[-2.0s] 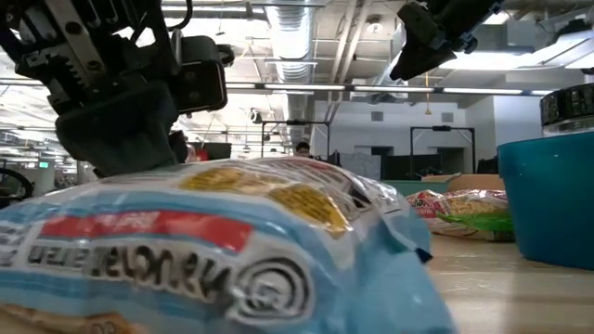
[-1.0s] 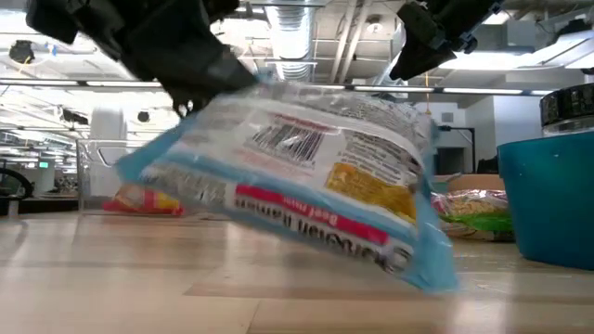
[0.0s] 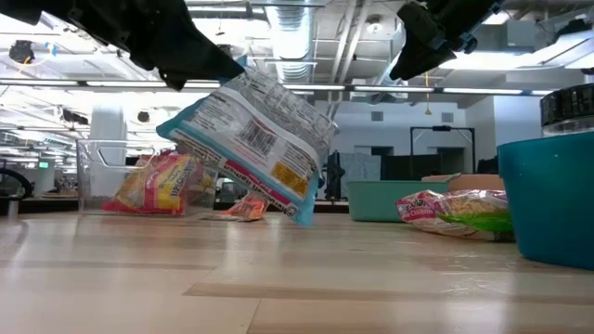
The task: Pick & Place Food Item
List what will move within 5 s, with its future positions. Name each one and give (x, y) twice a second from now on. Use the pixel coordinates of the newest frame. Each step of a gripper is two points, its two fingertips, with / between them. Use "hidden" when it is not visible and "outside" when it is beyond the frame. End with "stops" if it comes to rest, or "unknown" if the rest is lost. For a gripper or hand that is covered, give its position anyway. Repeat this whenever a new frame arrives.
light blue ramen packet: (254, 141) (258, 124) (238, 56) (204, 66) (184, 84) (167, 104) (151, 114) (145, 120) (134, 136) (133, 150) (144, 158)
robot's left gripper: (244, 75)/(244, 75) (249, 65)/(249, 65) (224, 8)/(224, 8) (197, 22)/(197, 22) (180, 44)/(180, 44) (170, 68)/(170, 68) (163, 71)/(163, 71) (156, 77)/(156, 77) (145, 92)/(145, 92) (149, 113)/(149, 113) (159, 125)/(159, 125)

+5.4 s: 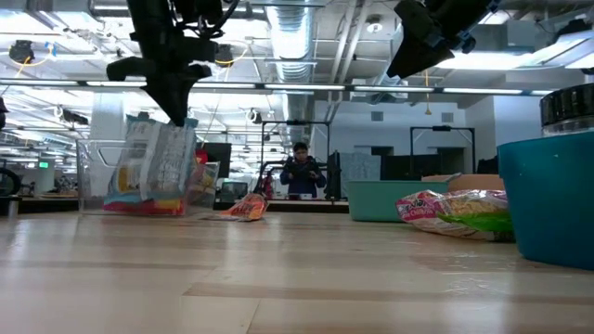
robot's left gripper: (183, 127)/(183, 127) (181, 129)/(181, 129) (181, 129)/(181, 129) (181, 129)/(181, 129) (183, 128)/(182, 129) (185, 128)/(181, 129) (192, 126)/(188, 128) (228, 111)/(230, 111) (259, 82)/(259, 82) (267, 57)/(267, 57) (256, 73)/(256, 73)

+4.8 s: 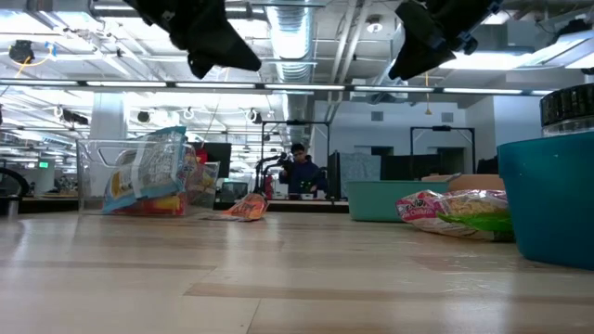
robot's left gripper: (261, 67)/(261, 67) (252, 69)/(252, 69) (249, 67)/(249, 67) (246, 59)/(246, 59) stops
robot's right gripper: (391, 77)/(401, 78) (384, 75)/(395, 82) (372, 75)/(382, 90) (396, 86)/(405, 98) (463, 123)/(469, 126) (485, 149)/(491, 150) (490, 189)/(496, 191) (488, 187)/(494, 192) (482, 192)/(489, 197) (476, 192)/(495, 205) (469, 218)/(485, 228)

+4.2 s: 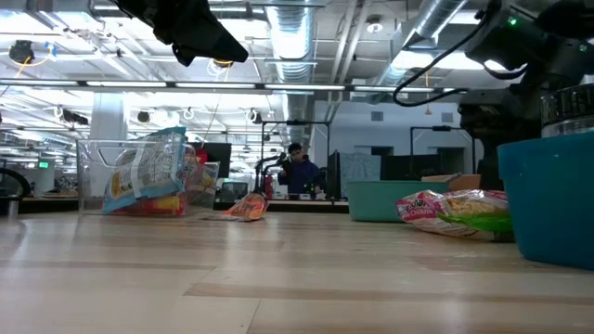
green and pink ramen packet: (466, 214) (464, 214) (461, 214) (457, 214) (447, 210) (424, 181) (398, 161) (373, 142) (347, 122) (327, 110) (314, 103)
robot's left gripper: (247, 58)/(247, 58) (247, 58)/(247, 58) (247, 58)/(247, 58) (247, 58)/(247, 58) (247, 58)/(247, 58) (248, 68)/(248, 68) (248, 67)/(248, 67) (248, 67)/(248, 67) (250, 64)/(251, 62) (246, 73)/(247, 66) (263, 84)/(266, 72)
robot's right gripper: (484, 193)/(492, 199) (475, 206)/(496, 218) (468, 216)/(480, 225) (453, 209)/(454, 210) (435, 188)/(435, 188) (416, 134)/(416, 134) (398, 89)/(398, 89) (388, 61)/(388, 61) (361, 64)/(361, 64) (331, 46)/(331, 46) (331, 42)/(331, 42)

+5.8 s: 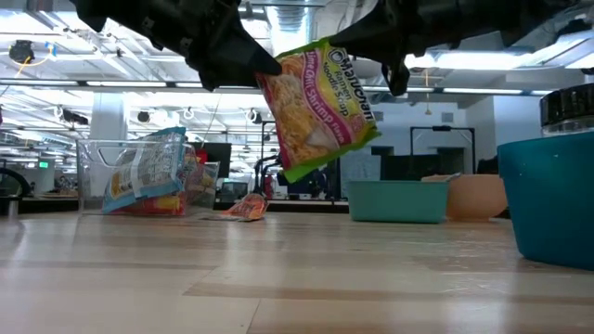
green and pink ramen packet: (316, 107) (317, 110) (313, 115) (309, 119) (305, 121) (300, 109) (257, 45) (217, 70) (196, 96) (185, 114) (172, 118)
robot's left gripper: (277, 84)/(281, 72) (278, 80)/(280, 76) (278, 79)/(279, 77) (278, 79)/(279, 77) (279, 78)/(279, 78) (275, 64)/(275, 64) (234, 9)/(234, 9) (199, 32)/(199, 32) (183, 67)/(183, 68) (183, 86)/(183, 86) (166, 87)/(166, 87)
robot's right gripper: (332, 45)/(332, 45) (333, 48)/(333, 48) (333, 47)/(333, 48) (332, 41)/(333, 55) (340, 44)/(342, 60) (356, 35)/(357, 50) (359, 43)/(359, 57) (360, 48)/(361, 61) (361, 53)/(361, 66) stops

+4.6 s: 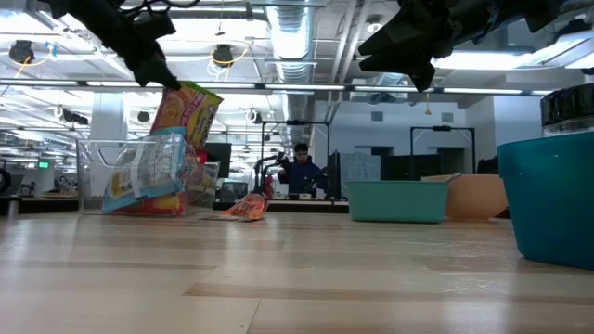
green and pink ramen packet: (183, 118) (169, 118) (158, 128) (149, 127) (145, 142) (142, 155) (140, 162) stops
robot's left gripper: (179, 86)/(179, 86) (162, 85)/(162, 85) (147, 93)/(147, 93) (141, 89)/(141, 89) (132, 100)/(132, 100) (142, 124)/(142, 124) (143, 133)/(143, 133) (141, 134)/(143, 134) (134, 130)/(145, 130) (148, 120)/(158, 121) (183, 111)/(190, 109)

